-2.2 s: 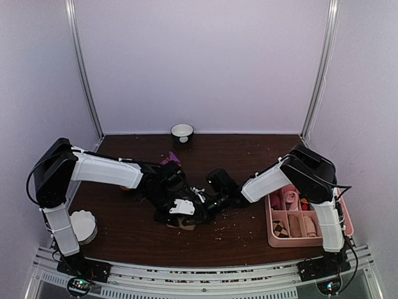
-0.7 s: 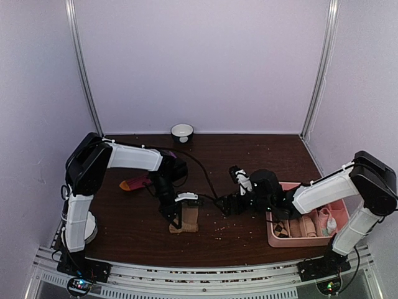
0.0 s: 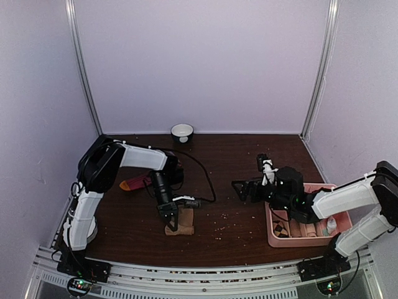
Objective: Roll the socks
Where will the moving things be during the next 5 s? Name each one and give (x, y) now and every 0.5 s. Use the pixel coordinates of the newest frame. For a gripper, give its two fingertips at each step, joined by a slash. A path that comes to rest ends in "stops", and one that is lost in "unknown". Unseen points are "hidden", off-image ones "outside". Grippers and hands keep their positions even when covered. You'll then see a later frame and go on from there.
tan sock: (181, 223) (181, 223) (180, 223) (178, 222) (177, 222) (178, 220) (181, 218) (183, 218) (187, 216) (188, 213) (188, 211)
robot's left gripper: (174, 230)/(174, 231) (174, 230)/(174, 231) (174, 230)/(174, 231) (171, 230)/(171, 232) (160, 194)/(162, 209) (147, 179)/(150, 199) (171, 209)/(166, 225) (181, 215)/(176, 228) (180, 218)/(180, 219) stops
robot's right gripper: (232, 184)/(250, 180) (205, 233)/(213, 216) (181, 235)/(183, 224) (179, 231)/(179, 230) (182, 229)/(182, 228) (183, 227)/(184, 226) (188, 223)/(188, 222) (188, 222)/(188, 222) (189, 222)/(190, 222) (206, 222)/(212, 218) (216, 209)/(233, 200)

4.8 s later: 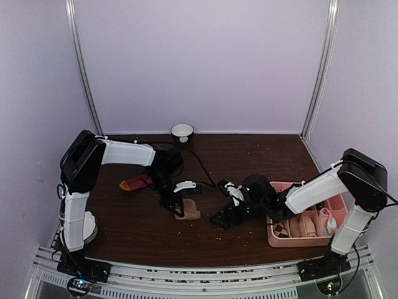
tan sock: (188, 211) (187, 211) (191, 222) (191, 224) (190, 221) (189, 216) (190, 217) (195, 215) (199, 214) stops
robot's left gripper: (181, 216)/(181, 216) (181, 216)/(181, 217) (186, 226)/(186, 226) (188, 230)/(188, 230) (181, 217)/(180, 226) (179, 204)/(178, 217) (184, 213)/(182, 224) (190, 216)/(189, 218) (194, 215)/(194, 216) stops
robot's right gripper: (210, 221)/(224, 209) (208, 211)/(226, 195) (204, 236)/(209, 218) (195, 236)/(196, 226) (194, 231)/(194, 229) (191, 222)/(192, 221) (191, 222)/(192, 222) (193, 221)/(197, 220) (211, 218)/(218, 213) (214, 218)/(231, 201) (206, 223)/(220, 203)

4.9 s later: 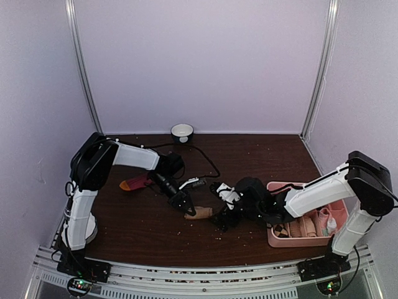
tan sock: (199, 213) (198, 214) (186, 207) (174, 199) (163, 193) (157, 194) (151, 195) (147, 195) (148, 194) (148, 194) (146, 188)
robot's left gripper: (194, 215)/(194, 216) (193, 216)/(193, 216) (187, 215)/(186, 216) (160, 156)/(159, 170) (148, 179)/(143, 197) (149, 184)/(143, 204) (151, 184)/(145, 201) (144, 192)/(144, 195) (149, 190)/(144, 209) (128, 155)/(124, 190) (126, 171)/(120, 200)
robot's right gripper: (209, 219)/(224, 200) (198, 223)/(206, 200) (192, 218)/(192, 216) (190, 209)/(191, 207) (159, 194)/(160, 194) (151, 195)/(152, 195) (143, 192)/(144, 193) (140, 193)/(142, 195) (144, 195)/(146, 196) (150, 196)/(152, 197) (143, 183)/(145, 185)

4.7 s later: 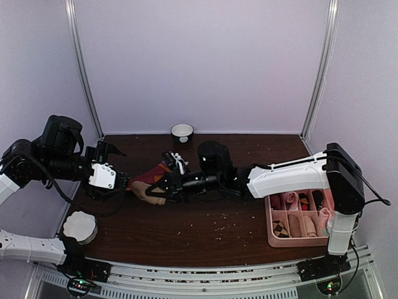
tan sock: (148, 193) (144, 184) (140, 175) (136, 166) (134, 161) (133, 161) (134, 161) (134, 162) stops
robot's left gripper: (126, 155)/(119, 191) (131, 174)/(127, 198) (135, 160)/(134, 178) (132, 159)/(132, 166) (131, 157)/(131, 158) (131, 154)/(131, 156) (132, 155)/(132, 157) (128, 155)/(128, 157) stops
robot's right gripper: (148, 193)/(149, 194) (141, 175)/(142, 178) (137, 168)/(138, 170) (134, 165)/(134, 168) (134, 161)/(135, 164) (131, 158)/(132, 161) (133, 162)/(141, 177) (189, 157)/(204, 170) (253, 162)/(276, 171) (259, 205)/(276, 204) (263, 217)/(269, 216)

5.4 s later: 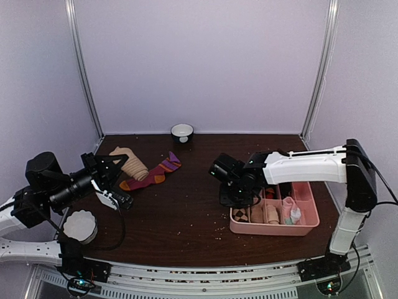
tan sock: (131, 163) (131, 170) (132, 177) (133, 183) (132, 179) (134, 172) (205, 175) (269, 179) (274, 179) (271, 175) (270, 176)
pink divided organizer box: (273, 204) (262, 199) (250, 193) (241, 189) stops
robot's left gripper: (128, 158)/(128, 160) (128, 168)/(128, 170) (132, 175)/(132, 177) (133, 176)/(133, 177) (132, 172)/(132, 173) (132, 165)/(133, 166) (140, 164)/(132, 186) (134, 178)/(124, 205) (130, 181)/(121, 209) stops
robot's right gripper: (229, 202)/(232, 202) (185, 168)/(202, 170) (168, 163)/(179, 168) (135, 186)/(142, 189) (129, 185)/(135, 191) (135, 177)/(135, 178) (189, 165)/(190, 166) (275, 191)/(277, 190) (279, 183)/(281, 183) (272, 179)/(274, 178) (270, 178)/(276, 176)

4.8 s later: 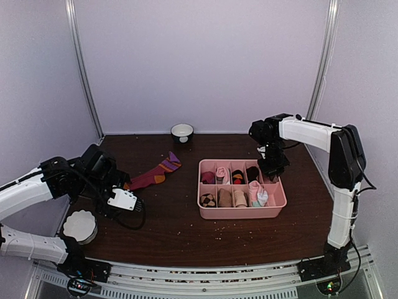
tan sock: (271, 176) (269, 176) (269, 176) hidden hidden hidden hidden hidden hidden hidden (274, 168)
red, purple and orange striped sock: (153, 174) (153, 174) (153, 174) (153, 174) (153, 174) (153, 174) (151, 178) (139, 214) (134, 223) stops
pink divided organizer box: (241, 189) (241, 189) (241, 189) (241, 189) (241, 189) (241, 180) stops
robot's left gripper: (130, 182)/(121, 211) (131, 184)/(122, 212) (127, 177)/(122, 205) (120, 170)/(120, 197) (123, 180)/(125, 200) (124, 176)/(127, 191) (127, 192)/(127, 192) (117, 222)/(117, 222) (96, 231)/(96, 232) (99, 229)/(98, 230) (106, 216)/(105, 218)
robot's right gripper: (273, 179)/(275, 178) (269, 179)/(277, 176) (271, 165)/(283, 161) (232, 192)/(241, 187) (206, 228)/(213, 225) (218, 207)/(224, 205) (219, 200)/(226, 198) (206, 201)/(217, 197) (151, 204)/(173, 193) (151, 210)/(169, 199) (165, 214)/(183, 204)

